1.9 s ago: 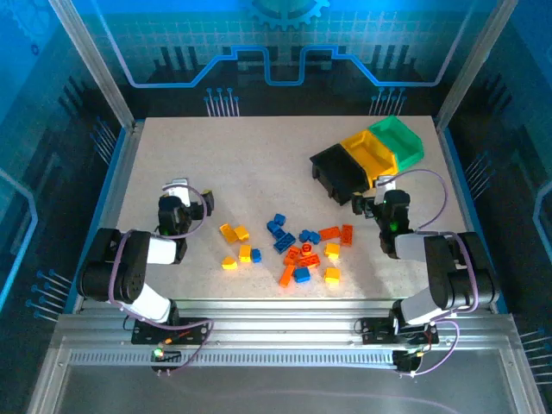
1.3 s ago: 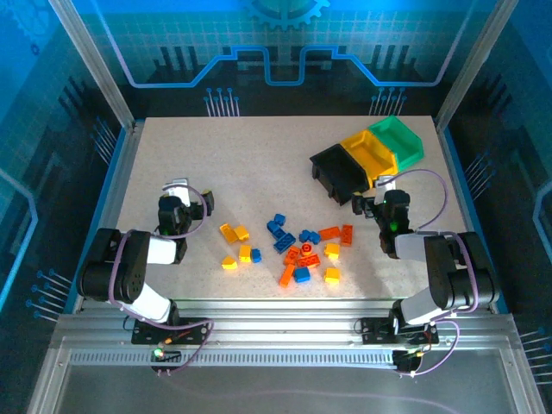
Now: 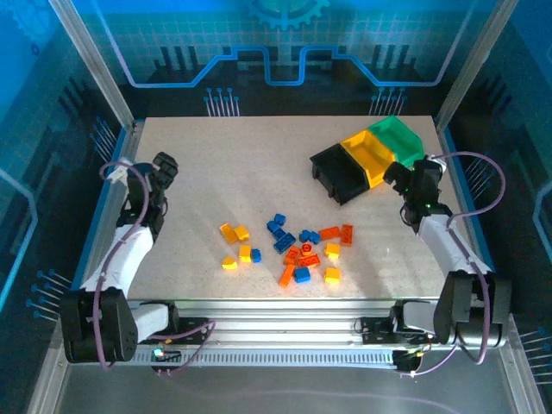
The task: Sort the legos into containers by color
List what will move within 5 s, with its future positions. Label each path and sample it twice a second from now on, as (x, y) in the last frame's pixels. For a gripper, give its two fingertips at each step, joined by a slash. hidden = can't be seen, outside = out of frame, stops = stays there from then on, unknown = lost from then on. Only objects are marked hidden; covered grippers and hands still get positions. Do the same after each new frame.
black bin: (340, 173) (340, 173) (337, 172) (329, 168) (324, 160) (294, 164) (261, 179) (248, 185) stops
yellow bin: (369, 158) (369, 158) (368, 159) (363, 160) (361, 163) (332, 167) (299, 180) (286, 185) stops
green bin: (397, 143) (397, 143) (397, 145) (397, 150) (399, 165) (370, 169) (339, 181) (326, 185) stops
robot's left gripper: (145, 183)/(163, 159) (165, 190)/(172, 164) (205, 194)/(217, 172) (211, 202)/(225, 181) (214, 204)/(227, 183) (215, 205)/(228, 184) (212, 212)/(225, 191) (211, 216)/(224, 195) (210, 218)/(224, 197) (210, 217)/(223, 196) (209, 212)/(222, 193)
robot's right gripper: (395, 169)/(421, 186) (357, 154)/(379, 161) (350, 160)/(365, 163) (341, 160)/(352, 161) (339, 165)/(346, 166) (315, 167)/(319, 168) (279, 184)/(284, 184) (265, 190)/(270, 190) (256, 190)/(270, 190) (254, 174)/(273, 174) (303, 210)/(326, 209)

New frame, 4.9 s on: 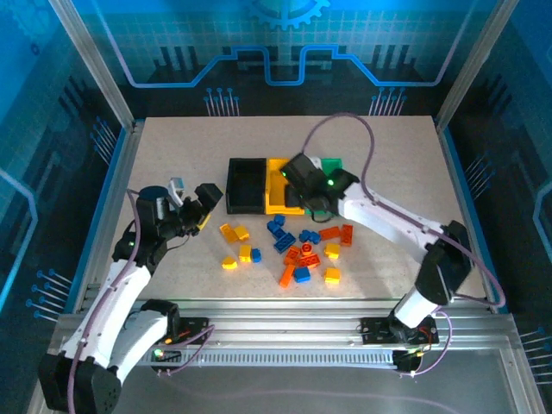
yellow square brick: (332, 275) (332, 275) (332, 275) (331, 268) (325, 231) (319, 194) hidden (317, 184) stops
robot's left gripper: (209, 212)/(222, 192) (212, 224)/(226, 204) (212, 228)/(227, 208) (213, 230)/(227, 209) (213, 235)/(228, 214) (212, 240)/(228, 218) (214, 235)/(232, 217) (212, 253)/(236, 243) (214, 260)/(236, 255) (223, 257)/(239, 253) (215, 263)/(234, 258)
robot's right gripper: (293, 196)/(314, 195) (326, 261)/(349, 262) (322, 275)/(341, 275) (324, 257)/(336, 257) (316, 186)/(328, 187) (316, 180)/(332, 182) (317, 173)/(336, 176) (319, 208)/(338, 210) (324, 212)/(343, 215) stops

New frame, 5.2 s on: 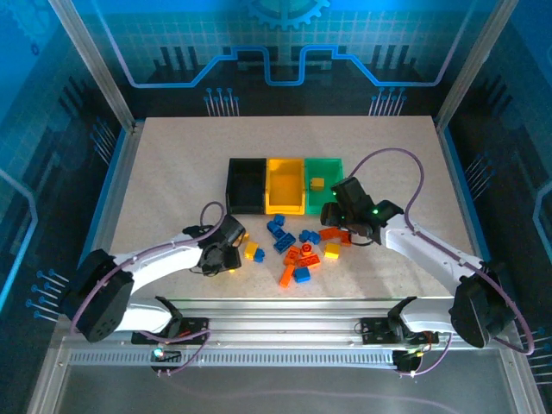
small yellow brick: (229, 266) hidden hidden hidden hidden (331, 200) stops
yellow oblong brick: (251, 250) (251, 250) (251, 250) (251, 250) (251, 250) (251, 250) hidden hidden hidden (265, 243) (265, 243)
robot's left gripper: (216, 266)/(233, 262) (219, 266)/(229, 263) (285, 204)/(295, 203) (321, 180)/(330, 179) (307, 178)/(336, 177) (264, 222)/(291, 219) (242, 258)/(267, 253) (250, 247)/(270, 244) (257, 251)/(274, 252) (256, 253)/(265, 254) (269, 202)/(280, 201)
robot's right gripper: (328, 214)/(346, 217) (333, 216)/(351, 220) (343, 222)/(361, 227) (350, 228)/(369, 234) (350, 229)/(371, 236) (344, 234)/(364, 240) stops

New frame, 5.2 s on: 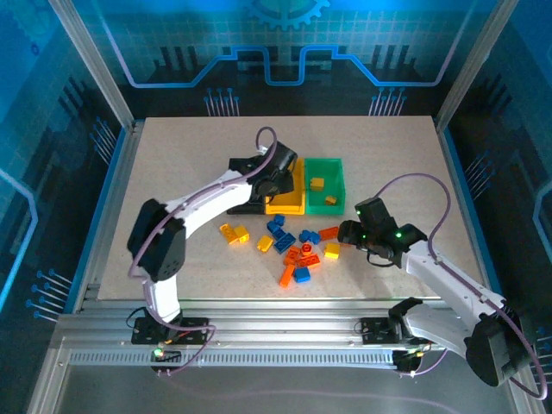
small orange brick: (306, 248) (306, 248) (306, 248) (306, 248) hidden hidden hidden (247, 178) stops
robot's left gripper: (276, 184)/(286, 183) (275, 183)/(299, 180) (254, 208)/(283, 202) (222, 239)/(250, 231) (216, 239)/(245, 231) (205, 253)/(232, 241) (198, 259)/(225, 246) stops
robot's right gripper: (344, 232)/(365, 238) (343, 233)/(363, 239) (305, 242)/(324, 241) (300, 246)/(316, 246) (303, 243)/(312, 243) (258, 192)/(266, 191) (231, 188)/(248, 186) (259, 199)/(279, 197) (298, 278)/(320, 271) (293, 283)/(314, 276) (297, 274)/(309, 271)

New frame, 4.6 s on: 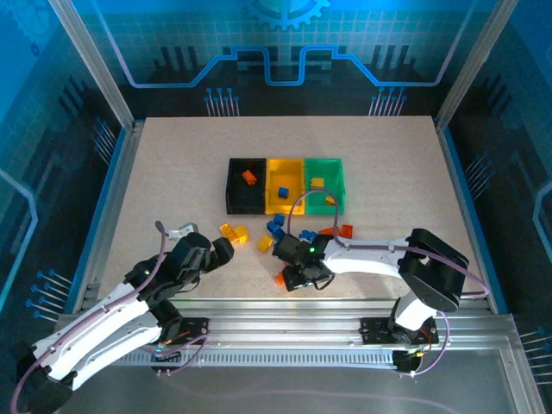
long orange brick: (285, 275) (285, 275) (285, 274) (285, 274) hidden hidden hidden hidden hidden (242, 198) hidden
robot's left gripper: (200, 259)/(226, 246) (199, 260)/(226, 247) (204, 260)/(231, 248) (215, 260)/(241, 249) (236, 257)/(264, 255) (272, 268)/(292, 278) (280, 273)/(286, 276) (251, 214)/(258, 215) (244, 181)/(251, 180) (239, 179)/(269, 173) (239, 219)/(269, 215)
robot's right gripper: (293, 281)/(313, 275) (300, 275)/(312, 271) (288, 207)/(301, 206) (277, 189)/(292, 188) (285, 187)/(304, 187) (318, 209)/(337, 211) (323, 206)/(342, 208) (325, 210)/(344, 213) (329, 215)/(348, 218) (334, 228)/(355, 232) (345, 231)/(362, 236)

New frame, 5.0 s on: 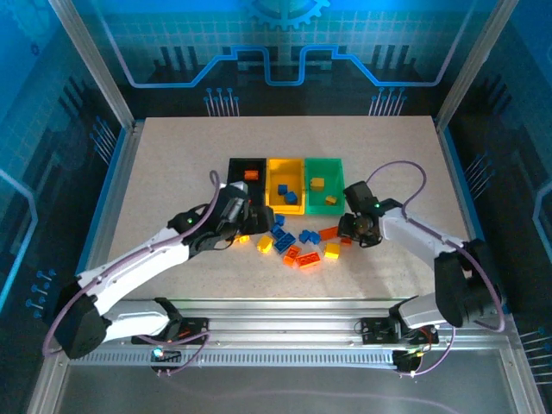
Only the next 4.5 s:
long orange brick: (347, 235) (324, 225) (302, 216) (278, 205) (248, 189) (245, 182) stops
robot's left gripper: (239, 220)/(269, 216) (228, 237)/(256, 230) (223, 241)/(251, 234) (210, 253)/(239, 244) (207, 256)/(235, 247) (208, 258)/(237, 249) (243, 253)/(267, 254) (252, 245)/(271, 249) (254, 241)/(269, 245) (263, 234)/(272, 237)
robot's right gripper: (345, 231)/(362, 236) (344, 229)/(357, 232) (348, 219)/(355, 220) (261, 192)/(269, 191) (234, 177)/(245, 176) (239, 175)/(256, 173) (287, 198)/(305, 198) (305, 206)/(323, 207) (309, 206)/(327, 208) (316, 205)/(334, 208)

